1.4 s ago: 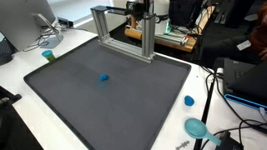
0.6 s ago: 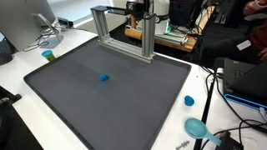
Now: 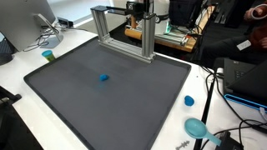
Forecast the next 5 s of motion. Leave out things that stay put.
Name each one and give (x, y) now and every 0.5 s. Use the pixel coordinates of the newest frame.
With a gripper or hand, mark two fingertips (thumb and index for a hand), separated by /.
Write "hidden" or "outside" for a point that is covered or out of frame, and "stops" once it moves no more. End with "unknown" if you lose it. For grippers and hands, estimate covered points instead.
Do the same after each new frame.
human hand (holding controller) on the left: (254, 11)/(246, 18) (254, 11)/(246, 18) (254, 12)/(246, 19) (254, 12)/(245, 20) (253, 14)/(243, 22) (253, 14)/(244, 22) (257, 10)/(247, 18) (254, 13)/(244, 21) (251, 15)/(243, 23) (254, 12)/(245, 21) (256, 13)/(246, 21)
human hand on the right: (260, 41)/(263, 46) (259, 45)/(262, 50) (258, 48)/(261, 53) (257, 51)/(260, 56) stops
gripper: outside outside outside outside (127, 0)/(140, 2) (126, 2)/(139, 4) (128, 1)/(141, 3) outside/(140, 2) (125, 2)/(138, 5) (126, 6)/(138, 8) (127, 7)/(138, 9)

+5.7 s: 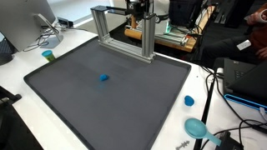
wooden hand roller: (134, 29) (134, 29) (133, 29) (131, 28) (128, 29) (120, 36) (106, 48) (97, 58) (100, 64) (101, 67) (101, 67)
white VR controller: (262, 17) (261, 16) (258, 17) (251, 19) (254, 10) (252, 16) (251, 16) (255, 15) (260, 12) (260, 12) (260, 14)
human hand (holding controller) on the left: (257, 14)/(248, 22) (257, 14)/(248, 22) (253, 15)/(244, 24) (246, 17)/(237, 27) (250, 9)/(243, 17) (248, 14)/(240, 22) (247, 16)/(240, 24) (250, 15)/(244, 23) (256, 10)/(248, 19) (255, 11)/(248, 19) (255, 13)/(247, 22)
gripper: (129, 9)/(140, 11) (129, 10)/(138, 11) (129, 10)/(136, 11) (127, 7)/(134, 8) (126, 8)/(133, 9) (115, 10)/(122, 12) (95, 20)/(101, 24) (91, 37)/(96, 42) (95, 44)/(99, 49) (95, 48)/(99, 52) (94, 49)/(98, 53)

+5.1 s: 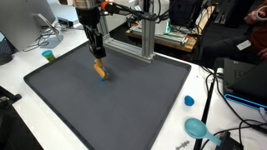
wooden hand roller: (101, 67) (104, 70) (105, 71) (105, 69) (103, 66) (102, 68) (102, 70) (102, 72) (104, 73) (105, 72) (102, 71)
white VR controller: (259, 15) (261, 12) (258, 14) (261, 8) (262, 6) (260, 10) (257, 14) (253, 22) (254, 20) (262, 8) (265, 2)
human hand (holding controller) on the left: (254, 13)/(247, 22) (256, 10)/(249, 20) (253, 12)/(246, 21) (256, 6)/(248, 15) (257, 5)/(249, 12) (254, 9)/(246, 18) (251, 14)/(243, 23) (248, 20)/(240, 28) (249, 18)/(242, 26) (257, 6)/(248, 13) (260, 1)/(252, 5)
gripper: (95, 49)/(99, 53) (98, 52)/(102, 56) (99, 53)/(103, 57) (101, 53)/(105, 57) (95, 43)/(101, 47) (97, 48)/(102, 52) (96, 52)/(101, 56) (95, 55)/(100, 59) (97, 56)/(101, 60) (99, 56)/(103, 60) (94, 52)/(98, 56)

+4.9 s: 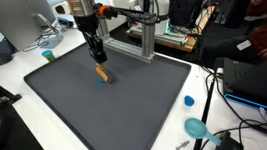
wooden hand roller: (103, 72) (101, 70) (102, 72) (102, 73) (102, 74) (102, 75) (101, 75) (98, 77) (94, 78) (86, 81) (90, 75)
white VR controller: (265, 1) (262, 7) (260, 12) (258, 19) (256, 25) (252, 24) (252, 19) (254, 19) (255, 21) (262, 4) (263, 5)
human hand (holding controller) on the left: (261, 0)/(252, 4) (257, 5)/(248, 14) (254, 11)/(246, 20) (252, 17)/(244, 25) (250, 23)/(241, 31) (247, 23)/(238, 32) (247, 18)/(239, 28) (248, 18)/(240, 27) (249, 19)/(240, 26) (256, 3)/(248, 10) (258, 4)/(250, 12)
gripper: (95, 54)/(99, 58) (94, 51)/(98, 55) (95, 55)/(99, 59) (95, 56)/(98, 60) (94, 57)/(98, 62) (93, 58)/(97, 63) (91, 59)/(94, 63) (91, 59)/(94, 63) (85, 60)/(88, 65) (80, 63)/(82, 68) (81, 56)/(84, 60)

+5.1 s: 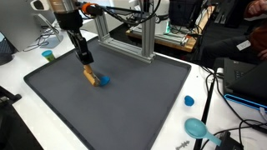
wooden hand roller: (91, 74) (97, 75) (101, 74) (105, 71) (104, 59) (102, 47) (104, 47) (100, 52) (97, 58) (97, 64) (97, 69)
white VR controller: (263, 5) (265, 16) (265, 18) hidden hidden hidden hidden (257, 6) (259, 8) (262, 10) (263, 13)
human hand (holding controller) on the left: (259, 4)/(250, 12) (261, 12)/(251, 20) (261, 14)/(251, 22) (262, 6)/(253, 12) outside (259, 1)/(248, 5) (257, 2)/(245, 8) (253, 7)/(241, 14) (253, 9)/(243, 16) (257, 8)/(247, 17) (258, 10)/(248, 18)
gripper: (82, 55)/(86, 59) (89, 58)/(94, 62) (92, 58)/(98, 61) (98, 55)/(105, 58) (92, 48)/(100, 50) (90, 26)/(101, 25) (92, 30)/(102, 27) (87, 36)/(97, 32) (86, 42)/(95, 37) (84, 51)/(93, 47) (87, 55)/(96, 51)

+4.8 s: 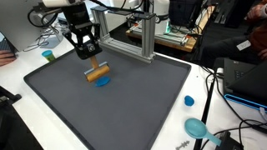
wooden hand roller: (96, 68) (99, 71) (99, 72) (100, 74) (100, 74) (102, 76) (107, 80) (105, 79) (101, 75) stops
white VR controller: (264, 10) (262, 17) (263, 23) (264, 30) (264, 32) (265, 32) (264, 27) (263, 8) (264, 11) (261, 17) (259, 23)
human hand (holding controller) on the left: (259, 8)/(249, 16) (257, 14)/(247, 21) (258, 20)/(249, 27) (259, 27)/(250, 34) (260, 29)/(251, 36) (261, 30)/(252, 38) (259, 25)/(251, 32) (257, 6)/(248, 14) (259, 8)/(250, 17) (256, 14)/(247, 21) (253, 18)/(245, 25)
gripper: (86, 54)/(95, 50) (90, 58)/(98, 54) (91, 62)/(99, 57) (91, 63)/(99, 58) (92, 63)/(100, 59) (93, 64)/(101, 60) (99, 68)/(106, 63) (93, 65)/(101, 60) (88, 60)/(97, 56) stops

